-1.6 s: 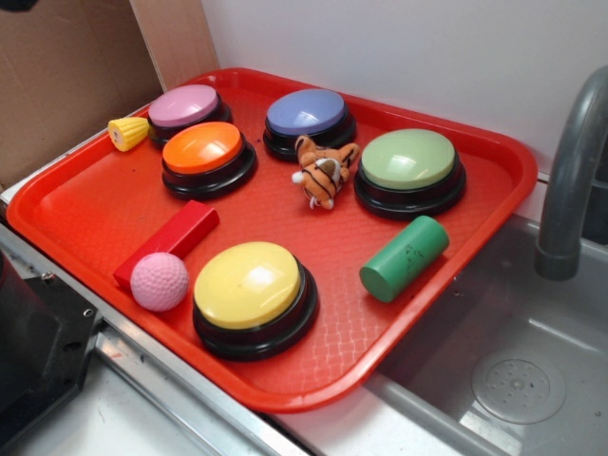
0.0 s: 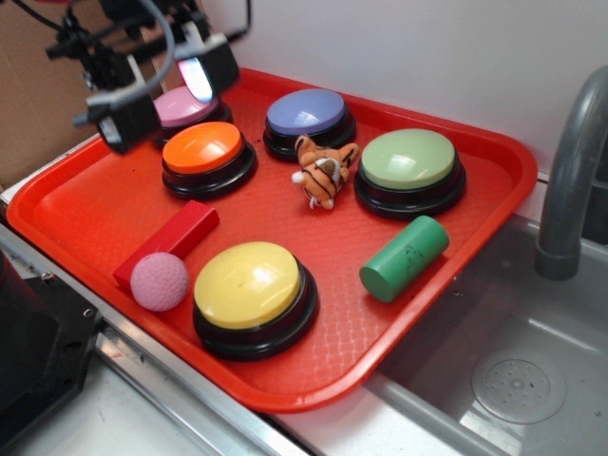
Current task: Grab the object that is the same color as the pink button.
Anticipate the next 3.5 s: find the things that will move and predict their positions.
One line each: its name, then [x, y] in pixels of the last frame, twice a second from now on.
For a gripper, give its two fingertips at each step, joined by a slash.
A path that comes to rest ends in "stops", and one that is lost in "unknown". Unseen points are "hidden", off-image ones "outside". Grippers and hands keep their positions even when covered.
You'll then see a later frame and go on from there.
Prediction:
pink golf ball: [160, 281] [160, 281] [160, 281] [162, 284] [162, 282] [156, 259] [143, 163] [133, 67]
robot's right gripper: [221, 99]/[162, 139] [218, 187]/[141, 217] [211, 240]/[136, 275] [215, 270]/[147, 302] [205, 276]/[159, 297] [192, 249]/[153, 272] [164, 153]/[146, 175] [149, 48]/[156, 64]

